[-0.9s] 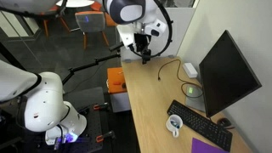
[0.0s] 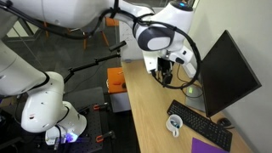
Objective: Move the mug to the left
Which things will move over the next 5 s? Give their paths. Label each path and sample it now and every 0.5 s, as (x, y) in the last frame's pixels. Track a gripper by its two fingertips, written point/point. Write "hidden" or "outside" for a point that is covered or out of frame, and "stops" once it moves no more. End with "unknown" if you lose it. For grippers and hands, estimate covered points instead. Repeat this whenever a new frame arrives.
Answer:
white mug: (174, 125) (174, 125) (174, 125) (174, 125) (174, 125) (174, 125) (175, 125) (175, 123) (167, 112) (154, 99) (145, 93)
gripper: (164, 84)/(159, 71) (170, 105)/(166, 92) (171, 104)/(167, 91) (173, 112)/(170, 100) (175, 119)/(172, 107) (175, 122)/(172, 113) (174, 120)/(173, 117) (174, 118)/(174, 117) (168, 106)/(168, 105) (151, 94)/(151, 93) (143, 88)/(142, 87)

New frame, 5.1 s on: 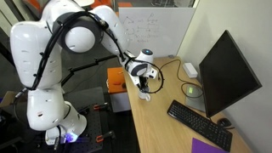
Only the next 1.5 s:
gripper: (142, 88)/(142, 87) (142, 90)/(141, 89) (143, 91)/(142, 88) (147, 89)/(142, 82)

